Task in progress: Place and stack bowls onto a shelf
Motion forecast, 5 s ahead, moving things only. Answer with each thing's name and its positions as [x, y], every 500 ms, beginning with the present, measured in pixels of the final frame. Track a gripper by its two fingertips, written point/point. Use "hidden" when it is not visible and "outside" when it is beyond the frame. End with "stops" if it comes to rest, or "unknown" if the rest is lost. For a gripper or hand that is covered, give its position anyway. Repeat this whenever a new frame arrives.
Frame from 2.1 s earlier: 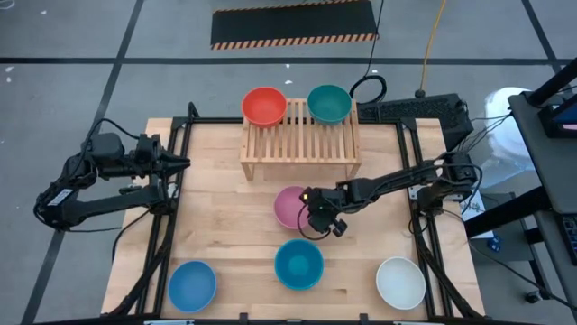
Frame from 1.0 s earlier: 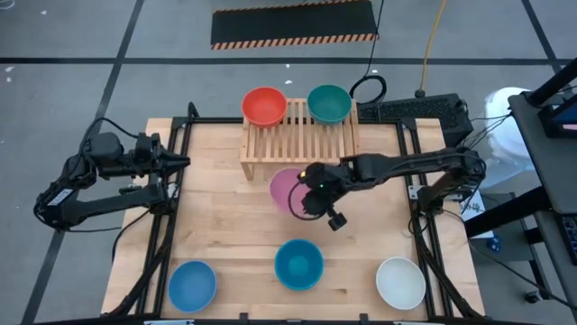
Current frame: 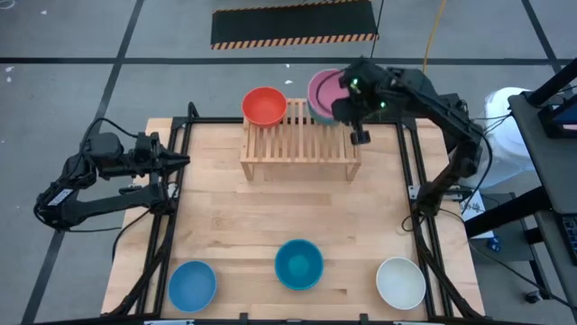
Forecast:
pink bowl: [331, 93] [331, 88] [329, 94] [329, 97] [328, 100] stops
robot's right gripper: [335, 118]/[335, 118] [335, 107]/[335, 107] [333, 114]/[333, 114] [335, 121]/[335, 121] [331, 118]/[331, 116] [331, 122]/[330, 117] [341, 111]/[340, 105] [337, 138]/[337, 137] [326, 148]/[326, 148] [324, 140]/[324, 140] [324, 133]/[324, 133]

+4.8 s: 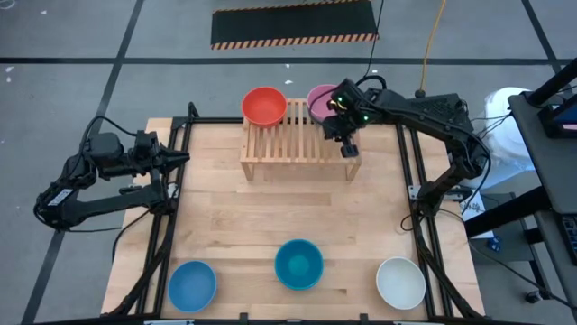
robot's left gripper: [191, 155]/[191, 158] [191, 155]/[191, 158] [191, 155]/[191, 158] [191, 155]/[191, 158] [191, 155]/[191, 158] [191, 155]/[191, 158] [190, 152]/[191, 155] [197, 152]/[198, 155] [240, 147]/[241, 151] [258, 134]/[259, 137] [260, 129]/[261, 132]
robot's right gripper: [325, 138]/[325, 138] [325, 132]/[325, 132] [333, 144]/[333, 144] [326, 142]/[326, 142] [325, 133]/[325, 133] [324, 132]/[324, 132] [333, 149]/[333, 149] [334, 147]/[334, 147] [337, 142]/[337, 142] stops

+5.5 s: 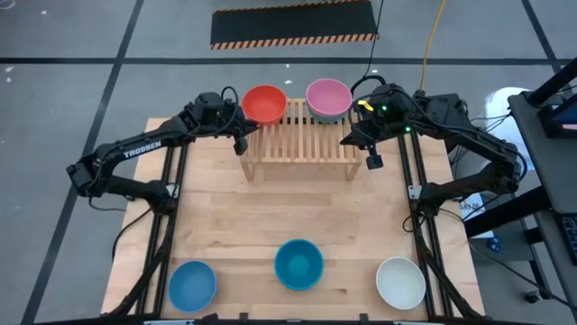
robot's left gripper: [258, 125]/[259, 128] [264, 128]/[265, 131] [239, 133]/[240, 136] [223, 159]/[224, 162] [220, 163]/[221, 167] [216, 166]/[216, 169] [209, 164]/[209, 168] [204, 160]/[205, 164] stops
robot's right gripper: [340, 143]/[340, 143] [340, 143]/[340, 143] [341, 144]/[341, 144] [343, 134]/[343, 133] [338, 157]/[337, 150] [333, 208]/[332, 202] [322, 233]/[322, 227] [308, 254]/[309, 249] [303, 247]/[305, 241] [306, 246]/[308, 240] [307, 252]/[309, 247]

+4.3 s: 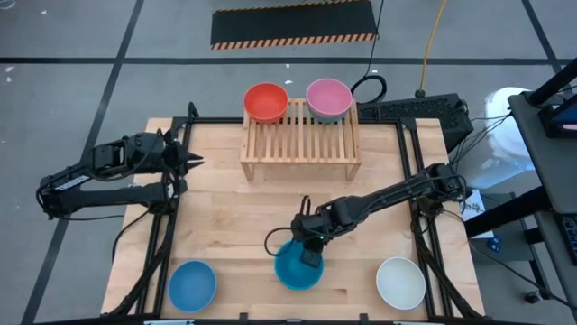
teal bowl: [298, 265] [298, 266] [299, 268] [299, 255] [292, 214] [286, 166] [279, 118] [298, 126] [317, 139] [328, 154] [332, 159]
robot's right gripper: [305, 247]/[307, 242] [308, 250]/[310, 245] [307, 249]/[307, 248] [301, 242]/[301, 241] [304, 185]/[304, 185] [309, 126]/[309, 126] [293, 96]/[293, 95] [297, 84]/[297, 84] [323, 119]/[323, 119] [328, 132]/[328, 131] [334, 140]/[334, 140]

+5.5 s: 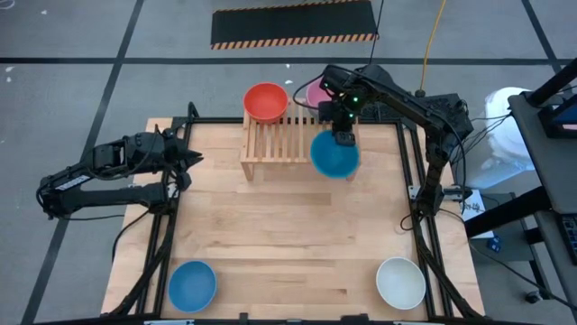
teal bowl: [334, 153] [333, 150] [331, 148] [328, 147] stops
robot's left gripper: [203, 156]/[204, 159] [203, 156]/[204, 159] [203, 156]/[204, 159] [203, 156]/[204, 159] [203, 156]/[204, 159] [203, 156]/[204, 160] [203, 156]/[204, 159] [203, 156]/[204, 159] [203, 156]/[204, 160] [197, 162]/[197, 165] [177, 171]/[177, 171]
robot's right gripper: [334, 133]/[334, 133] [330, 129]/[330, 129] [329, 127]/[329, 127] [326, 127]/[326, 125] [322, 125]/[321, 122] [315, 116]/[314, 113] [333, 167]/[331, 164] [331, 186]/[330, 184] [325, 177]/[324, 177] [326, 172]/[325, 171] [336, 144]/[336, 143]

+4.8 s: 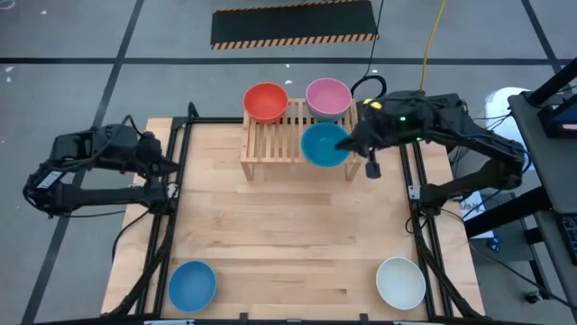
robot's left gripper: [181, 168]/[181, 170] [173, 177]/[174, 179] [175, 199]/[175, 202] [186, 209]/[186, 210] [190, 209]/[190, 211] [196, 227]/[196, 231] [194, 249]/[194, 253] [198, 264]/[198, 269] [195, 263]/[195, 267] [194, 268]/[194, 273] [192, 257]/[192, 261]
robot's right gripper: [334, 149]/[334, 148] [337, 144]/[337, 143] [334, 140]/[334, 139] [337, 139]/[337, 138] [338, 139]/[337, 138] [339, 138]/[339, 137] [349, 136]/[349, 134] [355, 134]/[354, 133] stops

